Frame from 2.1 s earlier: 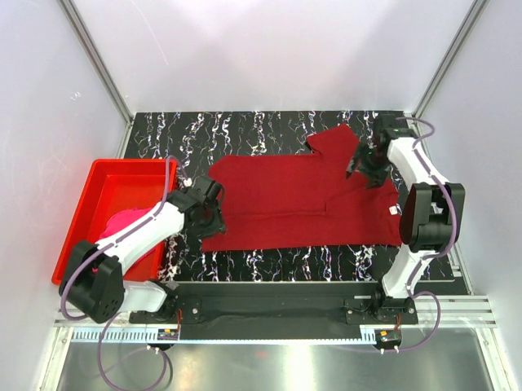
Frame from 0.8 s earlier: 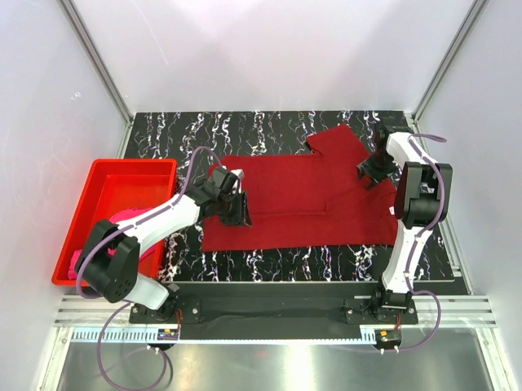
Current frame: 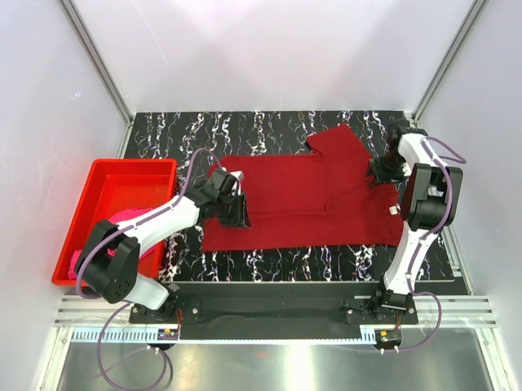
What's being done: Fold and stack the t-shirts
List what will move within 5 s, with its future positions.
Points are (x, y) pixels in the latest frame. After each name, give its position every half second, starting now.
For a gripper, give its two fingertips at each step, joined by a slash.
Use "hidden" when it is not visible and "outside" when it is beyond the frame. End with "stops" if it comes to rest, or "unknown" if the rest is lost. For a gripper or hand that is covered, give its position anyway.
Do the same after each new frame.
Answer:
left gripper: (229, 226)/(250, 226) (226, 226)/(246, 226) (225, 229)/(242, 229) (226, 231)/(244, 231) (233, 227)/(252, 225) (246, 226)/(264, 224) (266, 227)/(282, 227) (310, 223)/(324, 222) (334, 226)/(344, 223) (338, 226)/(347, 223) (338, 226)/(345, 225)
right gripper: (367, 175)/(371, 186) (367, 172)/(368, 183) (365, 178)/(365, 185) (365, 175)/(366, 179) (360, 188)/(363, 190) (372, 214)/(375, 217) (377, 232)/(381, 235) (389, 226)/(392, 235) (388, 219)/(401, 236) (384, 218)/(397, 234) (383, 219)/(394, 236)

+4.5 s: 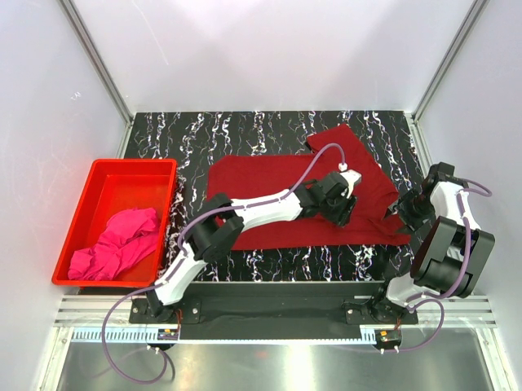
left gripper: (338, 226)/(347, 223) (338, 226)/(345, 225) (339, 226)/(344, 224) (339, 225)/(343, 224) (339, 225)/(343, 224) (338, 219)/(342, 218) (332, 201)/(336, 200) (328, 193)/(332, 192) (327, 195)/(331, 194) (312, 190)/(319, 190) (288, 185)/(300, 186)
right gripper: (384, 218)/(397, 234) (383, 219)/(394, 235) (386, 224)/(397, 239) (389, 229)/(400, 243) (389, 229)/(398, 240) (394, 218)/(398, 221) (392, 203)/(394, 206) (385, 190)/(387, 193) (382, 182)/(383, 184) (381, 179)/(386, 186) (385, 180)/(395, 196)

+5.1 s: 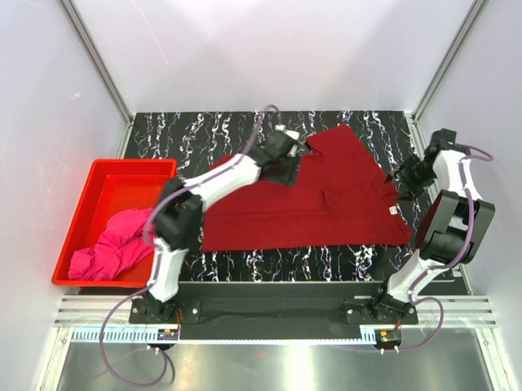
left gripper: (281, 183)/(294, 185) (239, 225)/(258, 228) (225, 231)/(245, 231) (236, 220)/(257, 220) (268, 205)/(285, 202) (300, 190)/(313, 183) (308, 189)/(320, 181) (314, 189)/(324, 183) (319, 188)/(327, 184) stops
right gripper: (386, 181)/(397, 199) (374, 223)/(386, 236) (378, 217)/(394, 231) (368, 166)/(387, 184) (365, 163)/(379, 175) (364, 167)/(372, 174) (364, 169)/(370, 174) (364, 170)/(369, 173) (364, 171)/(367, 173) (368, 168)/(371, 170) (371, 168)/(374, 171)

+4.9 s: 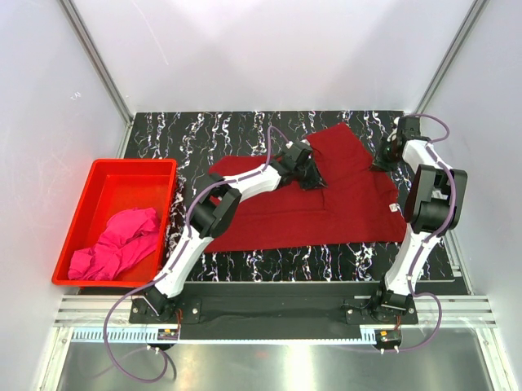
left gripper: (321, 188)/(325, 186) (322, 187)/(327, 184) (280, 169)/(296, 167) (211, 150)/(228, 149) (209, 153)/(224, 152) (209, 157)/(223, 156) (212, 160)/(221, 159) (215, 156)/(220, 156) (214, 155)/(219, 155) (212, 164)/(217, 164) (211, 173)/(216, 173)
right gripper: (371, 168)/(374, 170) (369, 171)/(374, 173) (376, 157)/(390, 165) (368, 131)/(380, 140) (363, 135)/(373, 142) (358, 140)/(365, 145) (354, 143)/(359, 146) (359, 136)/(362, 139) (366, 132)/(369, 135) (371, 145)/(374, 148) (383, 159)/(386, 162)

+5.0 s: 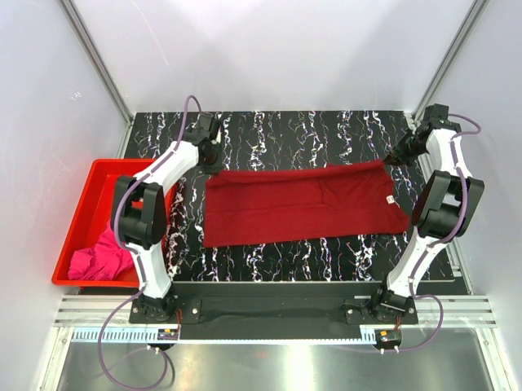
left gripper: (211, 173)/(216, 173) (208, 186)/(213, 186) (205, 190)/(215, 189) (205, 192)/(219, 191) (227, 192)/(235, 191) (234, 189)/(243, 189) (209, 179)/(228, 176) (202, 190)/(221, 188) (201, 193)/(218, 191) (201, 194)/(217, 193) (205, 193)/(222, 192)
right gripper: (384, 160)/(387, 163) (383, 173)/(387, 175) (387, 178)/(394, 186) (390, 181)/(399, 194) (384, 178)/(389, 184) (382, 171)/(390, 178) (385, 154)/(403, 173) (377, 159)/(387, 173) (378, 167)/(385, 176) (378, 174)/(383, 178) (381, 170)/(384, 173)

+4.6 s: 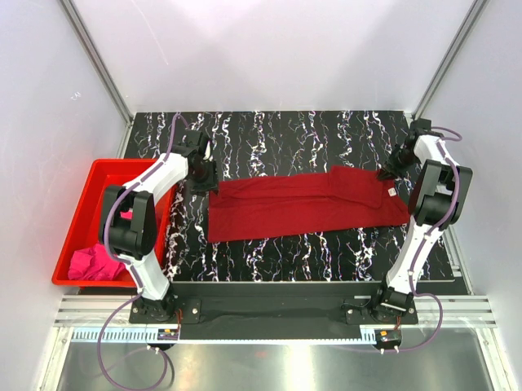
dark red t-shirt: (308, 204) (308, 203) (308, 203) (308, 203) (308, 195) (307, 191) (306, 187) (306, 187) (307, 190) (308, 196) (308, 200)
left gripper: (201, 194)/(217, 193) (207, 193)/(224, 192) (212, 190)/(230, 190) (218, 187)/(226, 187) (215, 166)/(221, 166) (216, 159)/(221, 159) (220, 152)/(225, 152) (222, 154)/(227, 154) (221, 162)/(226, 162) (220, 175)/(225, 175) (221, 188)/(226, 188)
right gripper: (378, 175)/(382, 178) (383, 168)/(385, 171) (386, 162)/(388, 165) (386, 162)/(388, 165) (388, 140)/(391, 142) (385, 130)/(387, 133) (384, 124)/(386, 127) (384, 123)/(386, 125) (384, 129)/(386, 131) (386, 140)/(388, 142) (388, 148)/(390, 150)

